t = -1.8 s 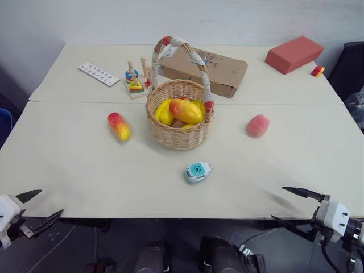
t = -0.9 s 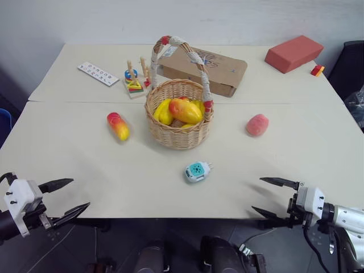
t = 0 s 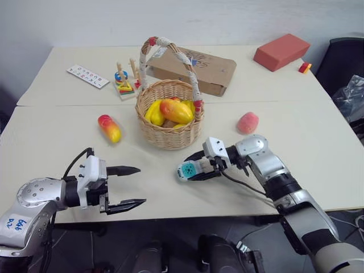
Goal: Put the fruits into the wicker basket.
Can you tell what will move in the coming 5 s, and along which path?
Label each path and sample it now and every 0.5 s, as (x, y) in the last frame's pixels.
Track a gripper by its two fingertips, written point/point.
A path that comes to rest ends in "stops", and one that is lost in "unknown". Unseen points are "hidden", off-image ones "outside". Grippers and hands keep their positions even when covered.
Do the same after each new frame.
white and teal plug adapter: (189, 170) (218, 166) (317, 154) (321, 155) stops
slender red and yellow mango: (111, 128) (116, 126) (111, 128) (111, 128) (113, 127) (115, 125) (117, 122) (133, 111) (152, 98) (160, 107) (158, 117)
pink peach: (248, 123) (257, 125) (250, 122) stops
wicker basket: (170, 106) (178, 105) (171, 106) (171, 106) (173, 106) stops
left gripper: (141, 170)/(147, 200) (145, 170)/(151, 200) (158, 159)/(162, 189) (114, 154)/(126, 179) (0, 179)/(19, 193) (59, 149)/(75, 159) (119, 118)/(131, 125) (134, 113)/(146, 117) (150, 104)/(161, 110) (133, 101)/(145, 117) (105, 123)/(117, 149)
right gripper: (184, 161)/(187, 179) (215, 156)/(213, 176) (316, 148)/(307, 155) (339, 122)/(314, 135) (239, 146)/(228, 179) (225, 140)/(214, 173) (212, 135)/(199, 168) (219, 136)/(204, 166) (228, 136)/(210, 165) (266, 147)/(243, 170) (303, 152)/(277, 169)

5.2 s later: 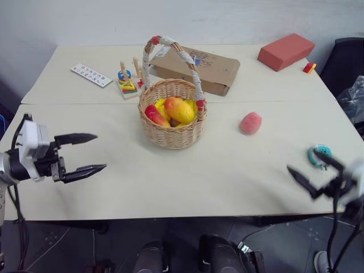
slender red and yellow mango: (157, 117) (157, 117) (155, 116) (155, 116) (154, 115) (155, 116) (154, 119) (180, 113) (206, 107) (266, 97) (268, 99)
pink peach: (251, 123) (253, 122) (249, 125) (241, 130) (163, 107) (175, 113) (179, 119) (206, 117) (233, 115) (281, 111) (283, 112)
wicker basket: (173, 105) (174, 104) (171, 104) (171, 104) (171, 104) (171, 104) (168, 105) (199, 102) (230, 99) (286, 101) (288, 103)
left gripper: (97, 136)/(107, 165) (128, 119)/(135, 155) (128, 126)/(136, 160) (105, 127)/(119, 155) (96, 126)/(112, 150) (101, 122)/(118, 147) (107, 118)/(124, 144) (116, 116)/(132, 142) (125, 114)/(140, 140) (140, 113)/(151, 139) (111, 146)/(123, 169)
right gripper: (313, 150)/(287, 166) (253, 109)/(238, 119) (250, 116)/(237, 126) (239, 118)/(231, 135) (161, 94)/(152, 116) (192, 98)/(187, 121) (227, 102)/(221, 127) (238, 94)/(234, 108) (249, 86)/(246, 90) (303, 94)/(294, 96) (336, 117)/(313, 143)

